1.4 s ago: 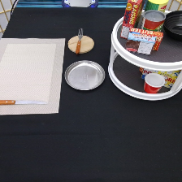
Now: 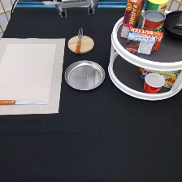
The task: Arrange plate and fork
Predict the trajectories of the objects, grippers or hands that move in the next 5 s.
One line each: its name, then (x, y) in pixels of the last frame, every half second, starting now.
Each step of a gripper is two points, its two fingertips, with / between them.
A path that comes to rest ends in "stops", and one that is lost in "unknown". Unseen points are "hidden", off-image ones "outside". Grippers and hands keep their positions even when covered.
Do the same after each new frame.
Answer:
round metal plate: (85, 75) (85, 75) (85, 75) (85, 75) (85, 75) (85, 75) (83, 75) (82, 75) (79, 75) (70, 74) (61, 73)
gripper: (66, 17)/(89, 14) (61, 31)/(84, 28) (62, 47)/(83, 44) (65, 55)/(86, 52) (68, 64)/(88, 61) (71, 71)/(90, 69) (71, 76)/(90, 74) (71, 78)/(90, 76) (66, 77)/(85, 76) (58, 77)/(77, 77) (50, 78)/(68, 79)

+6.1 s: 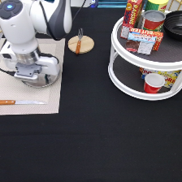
round metal plate: (40, 72) (28, 71) (25, 71) stops
gripper: (28, 76)/(46, 79) (16, 73)/(33, 77) (12, 72)/(30, 76) (10, 70)/(29, 74) (13, 57)/(34, 61) (19, 48)/(39, 51) (28, 40)/(48, 42) (41, 34)/(61, 35) (54, 28)/(74, 29) (65, 31)/(84, 32) (69, 40)/(86, 40)

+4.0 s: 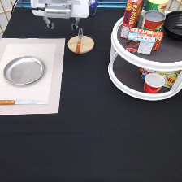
fork with wooden handle: (79, 42) (79, 42) (79, 42) (79, 42) (79, 42) (79, 42) (80, 42) (77, 38) (74, 35) (70, 35) (62, 37)
gripper: (54, 28)/(74, 29) (65, 31)/(84, 32) (69, 40)/(86, 40) (71, 43)/(87, 42) (72, 44)/(88, 44) (72, 44)/(88, 43) (75, 44)/(85, 44) (76, 43)/(79, 43) (72, 37)/(75, 37) (69, 38)/(72, 38) (58, 40)/(61, 40)

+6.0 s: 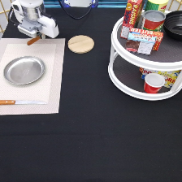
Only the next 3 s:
fork with wooden handle: (42, 36) (39, 36) (38, 36) (37, 38) (31, 43) (29, 46) (30, 47)
gripper: (39, 37)/(41, 38) (36, 37)/(38, 38) (36, 37)/(36, 39) (35, 39)/(35, 40) (28, 44)/(29, 46) (28, 44)/(29, 49) (34, 37)/(35, 48)

